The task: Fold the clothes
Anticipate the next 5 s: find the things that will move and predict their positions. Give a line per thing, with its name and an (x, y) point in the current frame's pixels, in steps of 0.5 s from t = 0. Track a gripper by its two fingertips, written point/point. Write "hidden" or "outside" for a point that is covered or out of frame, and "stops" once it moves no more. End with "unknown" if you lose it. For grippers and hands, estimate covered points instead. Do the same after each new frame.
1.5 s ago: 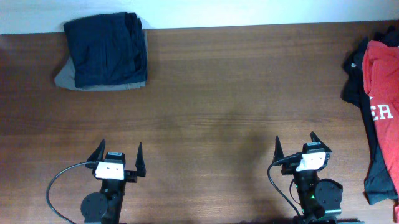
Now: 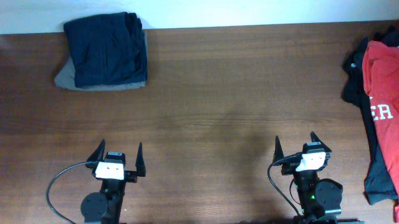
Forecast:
robot's right gripper: (278, 137)/(311, 133) (278, 137)/(311, 133) (278, 137)/(311, 133) (278, 137)/(311, 133) (278, 137)/(311, 133) (267, 141)/(298, 132) (247, 160)/(269, 139) (266, 133)/(297, 116) (321, 46)/(356, 51) (357, 49)/(388, 58) (361, 69)/(392, 73)

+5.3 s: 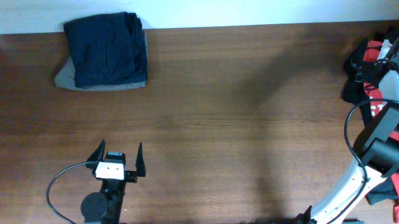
red T-shirt with white lettering: (385, 106) (385, 106) (385, 106) (385, 106) (385, 106) (385, 103) (347, 107) (285, 105) (238, 109) (220, 116) (211, 118)
robot's right gripper: (364, 72)/(393, 77) (371, 72)/(396, 77) (366, 77)/(387, 82) (370, 77)/(384, 81) (376, 78)/(377, 78) (382, 61)/(382, 61) (314, 49)/(314, 49) (219, 60)/(219, 60) (165, 93)/(166, 93) (137, 127)/(144, 121) (169, 93)/(195, 82)

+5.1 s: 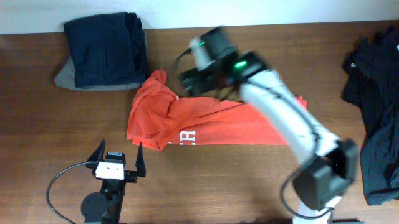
robot's right gripper: (189, 83)/(216, 74) (274, 81)/(306, 85) (297, 81)/(320, 90) (290, 89)/(314, 94) (291, 96)/(309, 99) (297, 100)/(306, 101) (295, 100)/(310, 102) (297, 101)/(314, 104) (301, 101)/(308, 103) (305, 102)/(305, 102) (312, 95)/(313, 95)

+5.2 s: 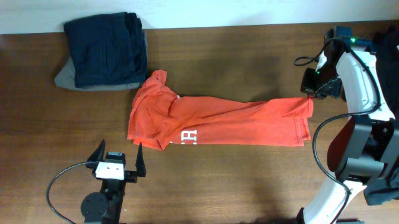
robot's left gripper: (104, 142)/(138, 144) (104, 142)/(138, 144) (126, 138)/(158, 152) (113, 136)/(149, 150) (116, 135)/(148, 142) (139, 135)/(163, 127) (133, 144)/(156, 125) (140, 144)/(161, 124) (143, 143)/(161, 125) (145, 141)/(159, 128) (148, 137)/(155, 130)

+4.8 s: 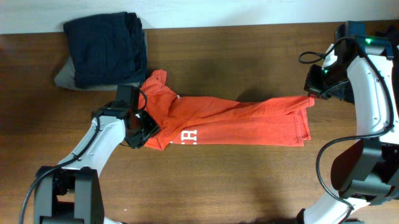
red T-shirt with white lettering: (213, 118) (213, 118) (213, 118) (213, 118) (213, 118) (213, 118) (217, 117) (222, 120) (222, 132) (192, 160) (174, 172)
robot's left gripper: (146, 139)/(156, 129) (150, 135)/(153, 131) (147, 142)/(156, 132) (150, 144)/(162, 129) (150, 142)/(162, 127) (153, 139)/(160, 129) (156, 136)/(156, 136) (140, 119)/(140, 119) (119, 129)/(119, 129) (89, 143)/(89, 143) (50, 164)/(50, 164)
robot's right gripper: (309, 95)/(309, 95) (309, 95)/(309, 95) (309, 94)/(309, 94) (309, 94)/(309, 94) (309, 94)/(309, 94) (309, 94)/(309, 94) (309, 93)/(309, 94) (321, 89)/(321, 89) (336, 92)/(337, 92) (360, 112)/(360, 112) (362, 113)/(362, 113)

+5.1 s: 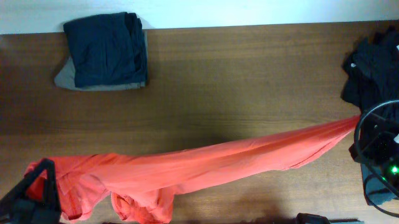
red T-shirt with white lettering: (172, 173) (197, 147) (211, 93) (196, 39) (212, 68) (217, 80) (187, 117) (177, 151) (201, 156) (220, 153) (227, 151)
robot's left gripper: (49, 164)/(49, 164) (70, 109)/(70, 109) (108, 8)/(108, 8) (71, 1)/(71, 1) (115, 40)/(115, 40) (109, 45)/(109, 45) (50, 104)/(50, 104) (18, 131)/(18, 131) (83, 60)/(84, 59) (125, 54)/(131, 52) (119, 72)/(146, 67)
robot's right gripper: (363, 112)/(363, 112) (354, 86)/(354, 86) (343, 18)/(343, 18) (368, 23)/(368, 23) (346, 46)/(346, 46) (352, 48)/(352, 48) (374, 82)/(374, 82) (391, 99)/(391, 99) (365, 60)/(366, 60) (321, 44)/(346, 56) (314, 55)/(338, 68)

